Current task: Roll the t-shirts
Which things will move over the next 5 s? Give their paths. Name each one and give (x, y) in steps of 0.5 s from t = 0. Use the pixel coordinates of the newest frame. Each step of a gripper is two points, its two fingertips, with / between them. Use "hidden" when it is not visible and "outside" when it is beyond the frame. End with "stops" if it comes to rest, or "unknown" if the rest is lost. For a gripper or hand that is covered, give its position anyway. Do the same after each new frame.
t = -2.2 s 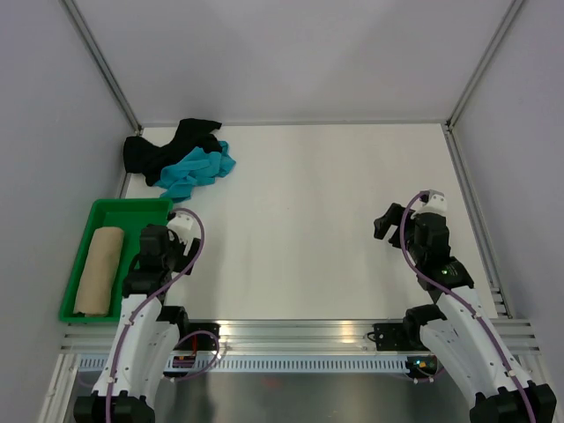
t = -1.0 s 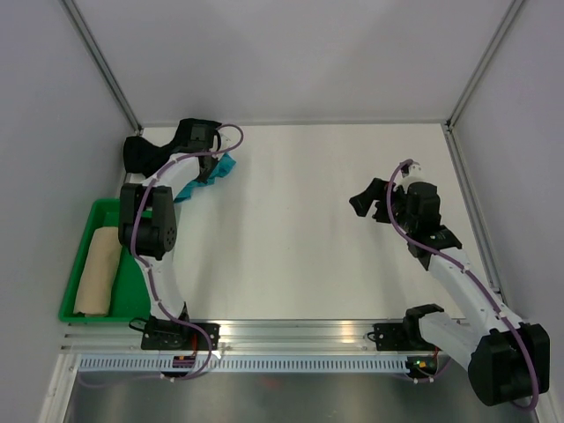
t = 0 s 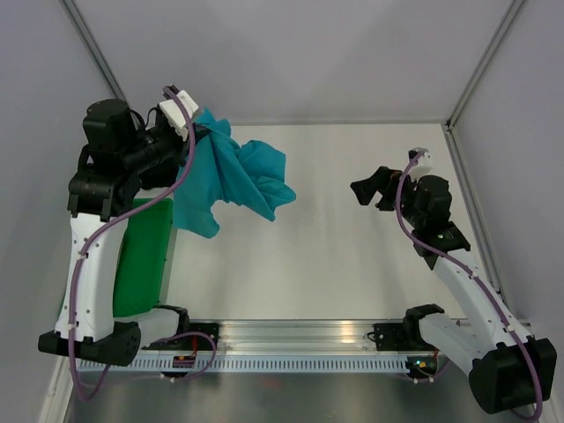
teal t-shirt: (231, 175) (272, 224) (277, 228) (277, 230) (283, 210) (314, 186) (334, 237) (337, 235) (332, 158) (327, 148) (324, 199)
robot's left gripper: (211, 129)/(211, 129) (263, 190)/(265, 193) (191, 179)/(214, 188) (182, 193)/(207, 203) (174, 189)/(201, 199) (162, 159)/(192, 172) (264, 209)/(277, 232) (276, 222)/(276, 223) (235, 129)/(235, 129) (220, 135)/(220, 135) (221, 145)/(221, 145)
robot's right gripper: (353, 184)/(376, 186) (357, 185)/(365, 186) (292, 199)/(313, 195) (257, 214)/(279, 203) (239, 165)/(239, 165) (362, 138)/(362, 138) (396, 208)/(396, 208) (395, 204)/(395, 204) (410, 85)/(410, 85) (422, 127)/(422, 127) (419, 133)/(419, 133)

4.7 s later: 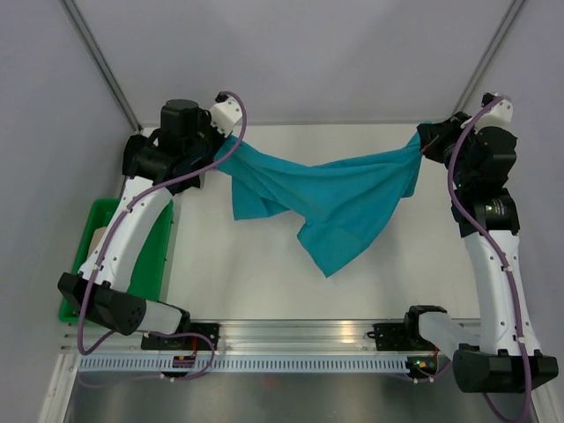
teal t-shirt: (326, 194) (321, 204) (320, 206) (321, 206) (328, 204) (341, 197) (351, 194) (337, 217) (328, 233) stops
robot's left gripper: (218, 138)/(218, 138) (234, 163)/(240, 169) (231, 178)/(238, 185) (242, 210)/(252, 225) (251, 211)/(251, 211) (244, 182)/(244, 182) (228, 174)/(228, 174) (235, 173)/(249, 188) (234, 211)/(243, 227) (236, 238)/(242, 255) (242, 234)/(242, 234)
robot's right gripper: (423, 125)/(423, 125) (400, 148)/(407, 152) (388, 191)/(400, 197) (353, 229)/(372, 236) (368, 221)/(368, 221) (394, 181)/(394, 181) (430, 157)/(430, 157) (353, 171)/(377, 176) (387, 200)/(407, 208) (394, 240)/(413, 252) (398, 240)/(398, 240)

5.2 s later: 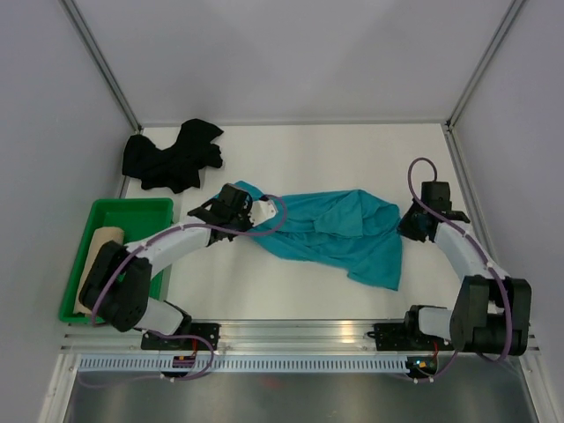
teal t-shirt: (328, 230) (315, 192) (335, 160) (338, 105) (316, 152) (305, 191) (305, 192) (305, 192) stops
robot's left gripper: (237, 224)/(237, 224) (204, 157)/(204, 157) (185, 129)/(185, 129) (186, 74)/(186, 74) (212, 176)/(212, 176) (207, 227)/(211, 233) (205, 227)/(209, 235) (208, 230)/(213, 242) (211, 229)/(215, 237) (211, 228)/(211, 228) (201, 223)/(201, 223)
robot's right gripper: (399, 231)/(399, 231) (439, 151)/(439, 151) (431, 113)/(431, 113) (437, 50)/(437, 50) (399, 174)/(399, 174) (387, 226)/(387, 226) (384, 199)/(398, 208) (380, 228)/(392, 235) (375, 237)/(385, 242) (383, 230)/(383, 230) (386, 222)/(386, 222)

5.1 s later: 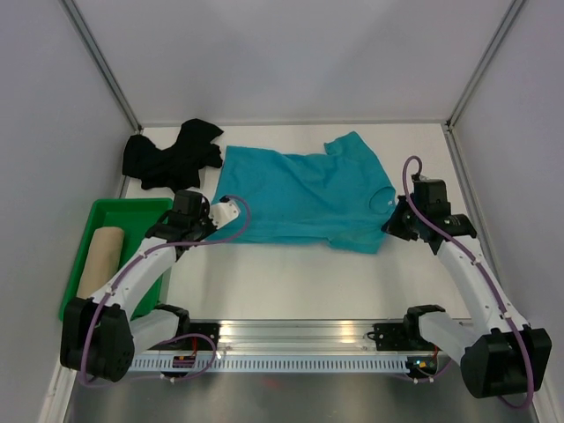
teal t-shirt: (306, 197) (303, 208) (301, 215) (301, 215) (302, 217) (303, 227) (304, 234) (304, 236) (304, 235) (305, 225) (309, 211)
robot's left gripper: (201, 227)/(201, 227) (201, 264)/(201, 264) (205, 210)/(215, 225) (215, 169)/(230, 175) (218, 179)/(224, 181) (221, 200)/(221, 200) (219, 201)/(227, 205) (219, 194)/(229, 197) (226, 204)/(226, 204) (225, 162)/(225, 162) (224, 148)/(224, 148)
robot's right gripper: (383, 229)/(383, 229) (379, 249)/(379, 249) (381, 187)/(397, 193) (364, 148)/(377, 153) (363, 155)/(366, 156) (378, 172)/(378, 172) (378, 177)/(378, 177) (377, 177)/(377, 177) (376, 173)/(376, 173) (379, 146)/(379, 146) (382, 132)/(382, 132)

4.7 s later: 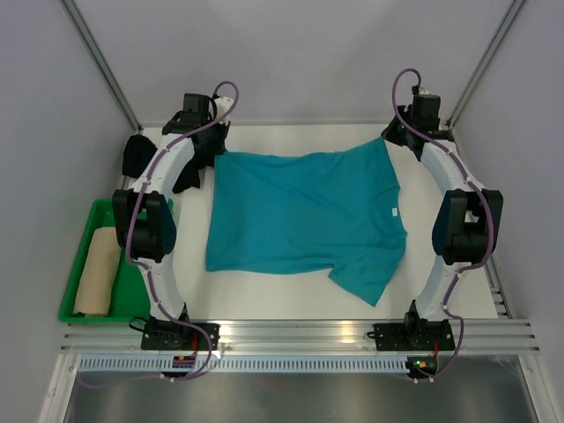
teal t-shirt: (308, 214) (310, 209) (310, 209) (310, 209) (310, 209) (310, 208) (308, 206) (307, 199) (307, 196) stops
robot's left gripper: (224, 149)/(224, 149) (226, 148)/(226, 148) (213, 144)/(231, 150) (229, 174)/(241, 188) (215, 253)/(222, 268) (217, 247)/(222, 257) (214, 249)/(214, 249) (212, 241)/(212, 241) (215, 231)/(215, 231) (217, 225)/(217, 225) (205, 200)/(210, 206)
robot's right gripper: (384, 134)/(384, 134) (380, 134)/(380, 134) (378, 135)/(394, 143) (387, 185)/(404, 194) (356, 273)/(373, 277) (364, 285)/(372, 288) (372, 272)/(372, 272) (378, 223)/(378, 223) (373, 200)/(373, 200) stops

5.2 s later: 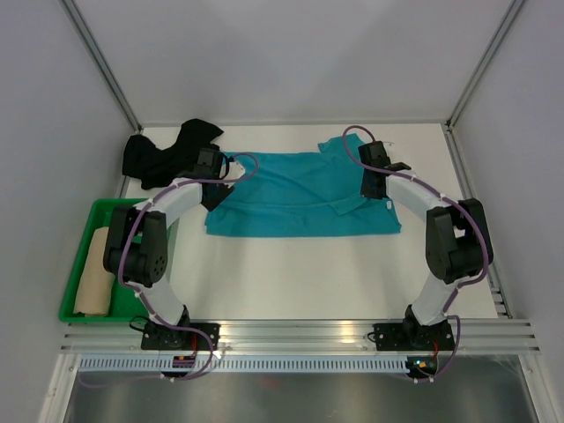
robot's left gripper: (201, 194)/(211, 204) (212, 219)/(220, 228) (210, 226)/(217, 234) (210, 226)/(218, 235) (210, 226)/(218, 235) (209, 225)/(217, 234) (209, 225)/(217, 234) (208, 225)/(216, 234) (207, 221)/(216, 231) (211, 217)/(221, 232) (210, 225)/(217, 241)
robot's right gripper: (373, 195)/(373, 195) (369, 190)/(371, 190) (375, 180)/(376, 180) (364, 211)/(364, 211) (354, 200)/(354, 200) (344, 185)/(344, 185) (355, 191)/(355, 191) (345, 192)/(345, 192) (331, 185)/(331, 185) (376, 192)/(391, 199) (389, 222)/(400, 230)

